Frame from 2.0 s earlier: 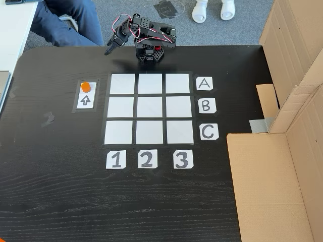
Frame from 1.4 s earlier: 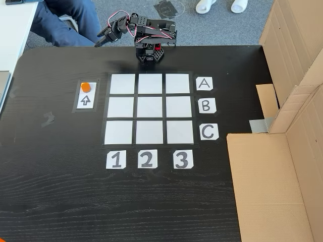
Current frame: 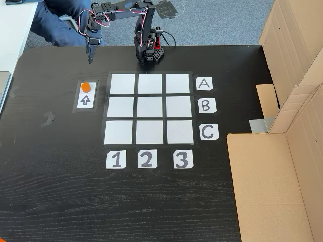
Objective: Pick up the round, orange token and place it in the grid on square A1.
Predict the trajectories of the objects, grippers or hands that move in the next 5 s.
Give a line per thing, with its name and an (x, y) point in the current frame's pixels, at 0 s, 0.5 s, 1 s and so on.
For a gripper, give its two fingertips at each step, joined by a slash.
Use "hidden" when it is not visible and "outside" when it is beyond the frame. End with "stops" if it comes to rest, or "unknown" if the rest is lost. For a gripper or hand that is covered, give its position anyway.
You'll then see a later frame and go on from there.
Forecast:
gripper: (88, 54)/(89, 63) (86, 67)/(90, 75) (84, 73)/(90, 81) (79, 75)/(87, 82) (79, 79)/(87, 86) (82, 84)/(91, 90) (81, 87)/(90, 93) (81, 87)/(89, 93) (82, 87)/(89, 93) stops

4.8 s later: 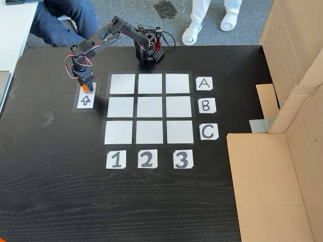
round orange token: (86, 88) (92, 80) (98, 71) (108, 71) (119, 74) (119, 78) (120, 79) stops
gripper: (84, 88)/(89, 93) (79, 84)/(84, 89) (86, 70)/(91, 74) (110, 71)/(116, 74) (116, 75)/(122, 79) (117, 78)/(122, 82) (117, 80)/(123, 83) (117, 80)/(123, 84) (117, 80)/(126, 86) (112, 79)/(121, 85) (100, 69)/(108, 76)

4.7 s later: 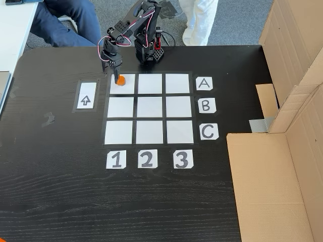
gripper: (105, 77)/(114, 84) (95, 60)/(104, 69) (81, 29)/(87, 39) (93, 10)/(94, 20) (102, 26)/(101, 33) (108, 43)/(106, 51) (107, 46)/(103, 53) stops

